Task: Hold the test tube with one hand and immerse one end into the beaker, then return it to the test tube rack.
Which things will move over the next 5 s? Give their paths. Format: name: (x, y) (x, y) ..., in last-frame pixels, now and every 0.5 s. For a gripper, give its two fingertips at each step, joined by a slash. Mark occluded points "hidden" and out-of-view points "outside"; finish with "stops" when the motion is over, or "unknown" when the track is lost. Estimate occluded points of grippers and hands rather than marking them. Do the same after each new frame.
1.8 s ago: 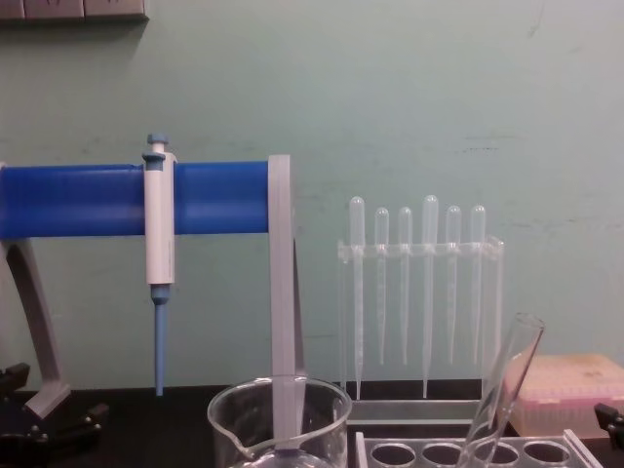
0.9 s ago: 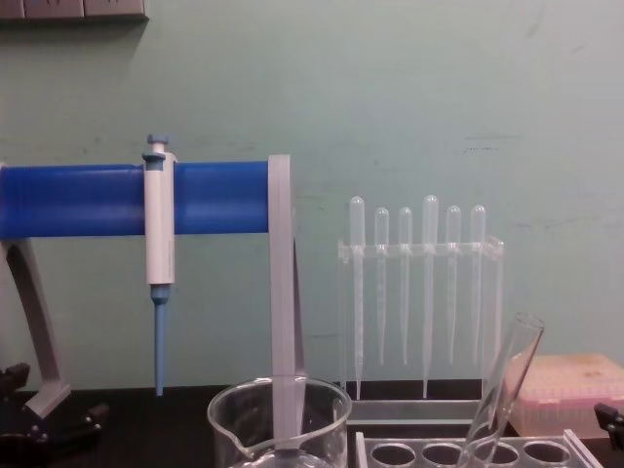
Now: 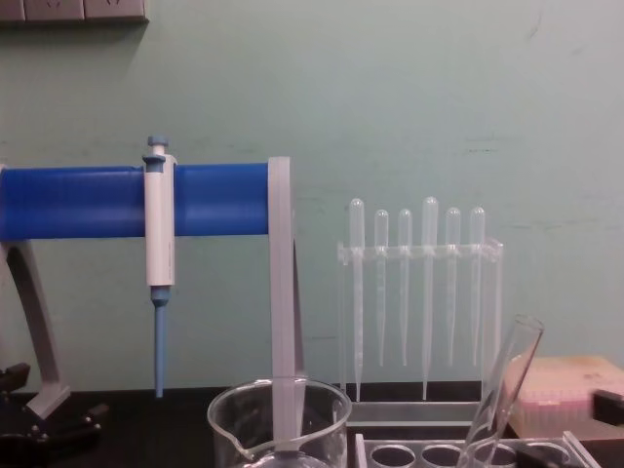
glass test tube: (494, 409) (494, 409) (494, 409) (492, 402) (480, 373) (454, 329) (459, 325) (465, 308) stops
robot's right gripper: (528, 465)/(599, 406) (431, 382)/(511, 350) (462, 379)/(519, 364) (482, 371)/(502, 366) (480, 319)/(500, 314) (446, 253)/(463, 249) (445, 257)/(461, 252) (453, 227)/(468, 223) stops

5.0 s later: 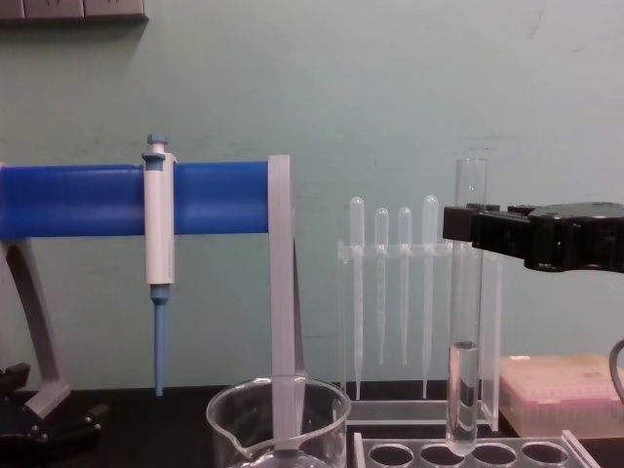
glass test tube: (467, 307) (467, 307) (467, 307) (463, 301) (419, 272) (307, 261) (274, 330) (279, 359) (284, 388) stops
robot's right gripper: (455, 226)/(470, 222) (455, 226)/(470, 222) (455, 226)/(470, 222) (455, 226)/(470, 222) (406, 185)/(422, 180) (286, 173)/(302, 169) (254, 266)/(271, 259) (262, 325)/(280, 317) (268, 332)/(285, 324) stops

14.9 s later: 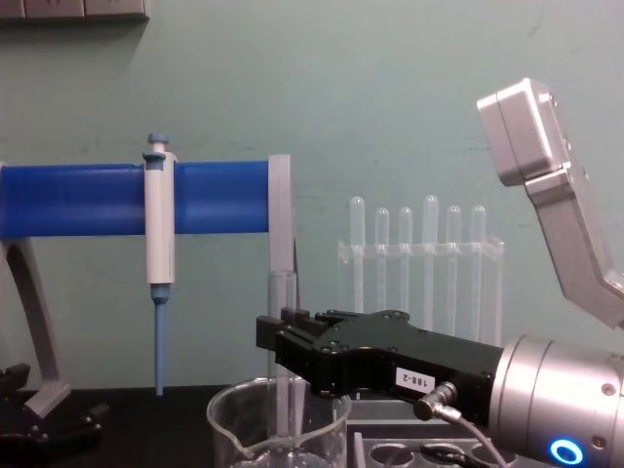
glass test tube: (283, 388) (315, 323) (348, 259) (380, 194) (444, 286) (454, 324) (450, 349) (448, 374) (448, 395) (430, 403) (419, 406)
robot's right gripper: (267, 331)/(284, 323) (267, 331)/(285, 323) (261, 197)/(279, 190) (372, 112)/(389, 109) (441, 212)/(457, 207) (450, 249)/(466, 244) (441, 267)/(457, 262) (430, 317)/(446, 309) (431, 350)/(446, 341) (434, 382)/(466, 363) (594, 394)/outside

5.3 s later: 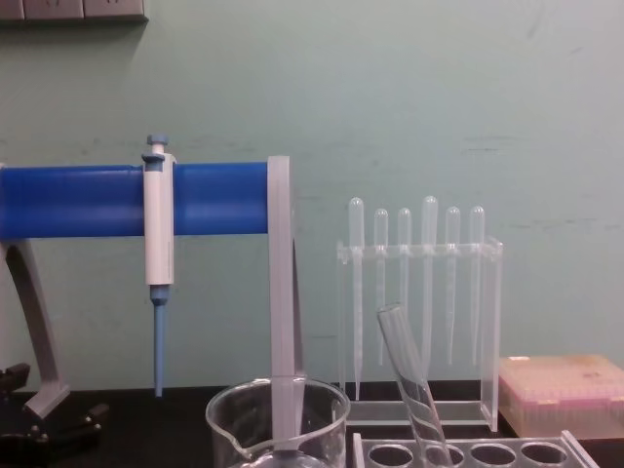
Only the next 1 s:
robot's right gripper: outside (594, 448)/outside (586, 445)/outside

